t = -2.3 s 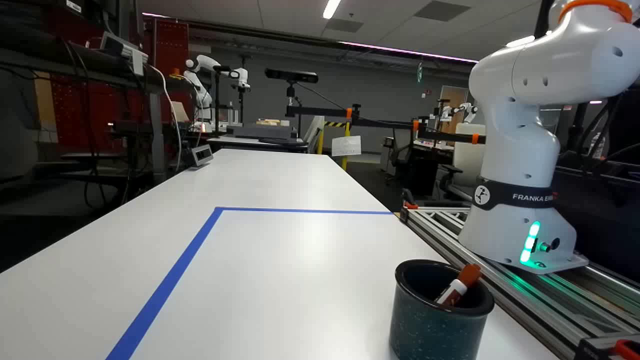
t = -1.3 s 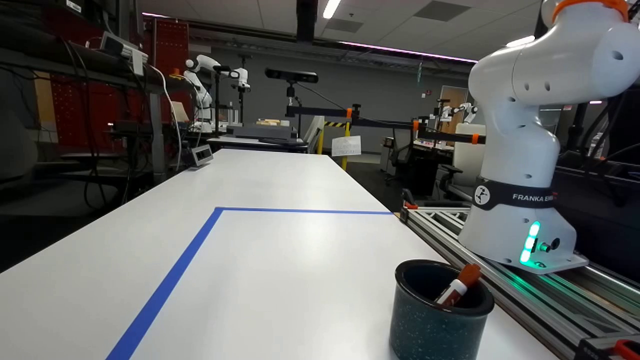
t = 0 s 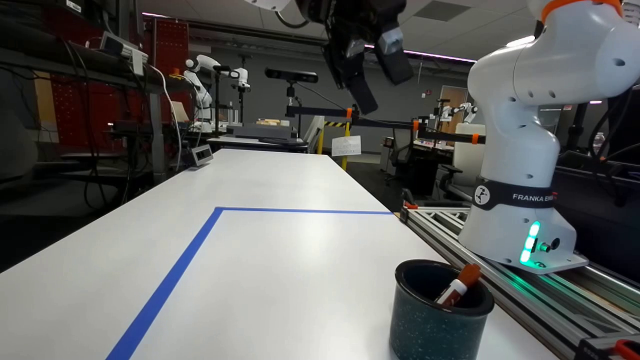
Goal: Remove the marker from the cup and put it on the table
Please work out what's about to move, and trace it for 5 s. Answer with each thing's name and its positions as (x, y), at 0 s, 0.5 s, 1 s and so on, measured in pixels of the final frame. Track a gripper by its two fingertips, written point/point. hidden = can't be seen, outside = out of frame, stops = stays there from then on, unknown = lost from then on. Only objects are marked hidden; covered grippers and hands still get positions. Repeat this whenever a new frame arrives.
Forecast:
gripper: (370, 113)/(400, 87) (381, 149)/(417, 138) (394, 183)/(442, 185) (394, 210)/(448, 224) (386, 219)/(437, 237) (377, 217)/(423, 238) (390, 233)/(441, 259) (411, 249)/(449, 270) (430, 258)/(451, 270) (437, 267)/(458, 279) (440, 275)/(463, 290)

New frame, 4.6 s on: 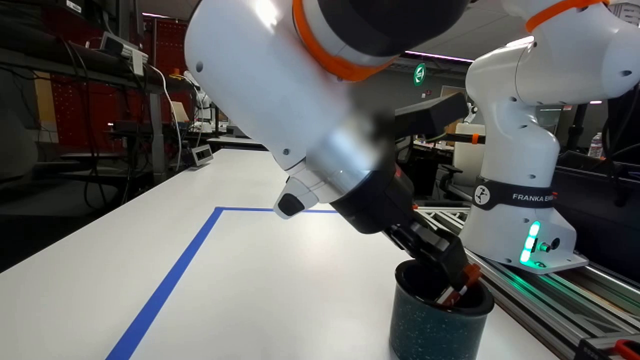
brown Expo marker: (446, 299) (446, 299) (444, 298) (443, 264) (441, 231) (404, 211) (377, 225) (369, 244) (364, 256) (360, 265) (357, 270)
gripper: (438, 269)/(459, 281) (441, 278)/(463, 292) (446, 284)/(457, 292) (451, 266)/(463, 272) (450, 215)/(463, 220) (414, 200)/(421, 204) (385, 217)/(389, 223) (380, 238)/(383, 244) (370, 255)/(373, 261) (368, 257)/(372, 263) (367, 243)/(382, 263)

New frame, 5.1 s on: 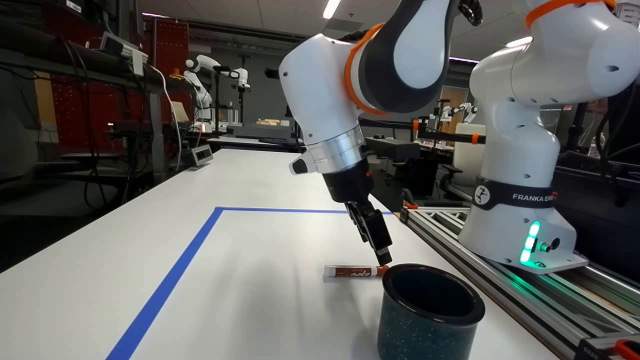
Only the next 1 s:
gripper: (368, 240)/(385, 261) (377, 218)/(400, 239) (378, 220)/(401, 241)

